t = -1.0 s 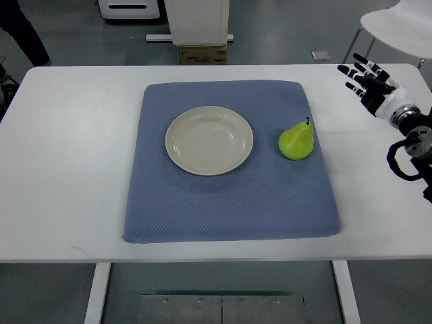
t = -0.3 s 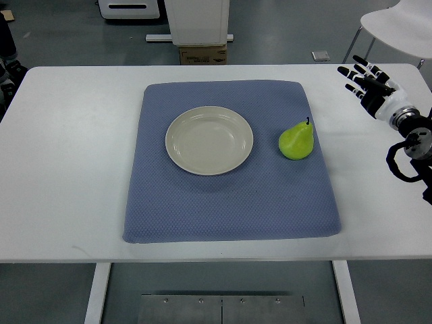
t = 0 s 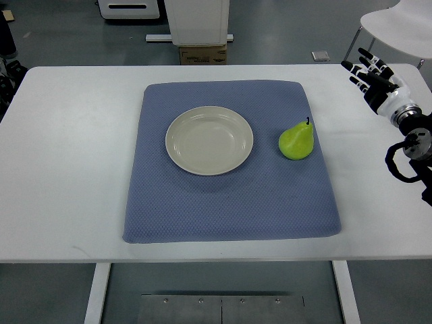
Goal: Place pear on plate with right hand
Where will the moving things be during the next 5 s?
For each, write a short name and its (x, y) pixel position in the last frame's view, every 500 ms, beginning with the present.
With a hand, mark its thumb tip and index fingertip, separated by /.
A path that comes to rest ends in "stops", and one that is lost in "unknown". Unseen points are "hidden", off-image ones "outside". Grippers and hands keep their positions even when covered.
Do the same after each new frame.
green pear: (296, 141) (296, 141) (296, 141) (296, 141) (296, 141) (296, 141) (296, 141) (296, 141) (294, 141) (296, 130) (310, 106)
black and white robot hand: (342, 63)/(359, 49) (336, 64)/(354, 49) (329, 66)/(341, 47) (351, 101)/(358, 66) (336, 147)/(339, 106) (310, 160)/(311, 119) (304, 160)/(304, 119) (295, 161)/(294, 122) (286, 160)/(284, 127) (286, 148)/(286, 117) (298, 124)/(301, 92)

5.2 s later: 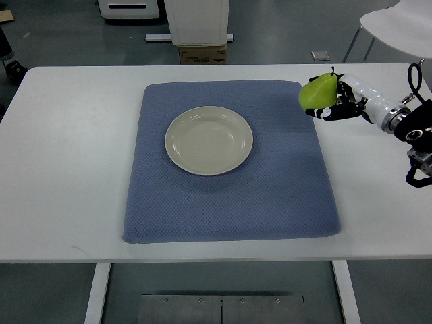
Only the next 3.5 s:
green pear: (319, 93) (255, 102) (214, 117) (212, 129) (215, 135) stops
black and white robot hand: (306, 112)/(310, 80) (244, 121)/(245, 89) (204, 137)/(205, 104) (200, 146)/(201, 112) (204, 141)/(204, 101) (227, 106)/(235, 63) (272, 81)/(289, 48) (302, 73)/(322, 54)

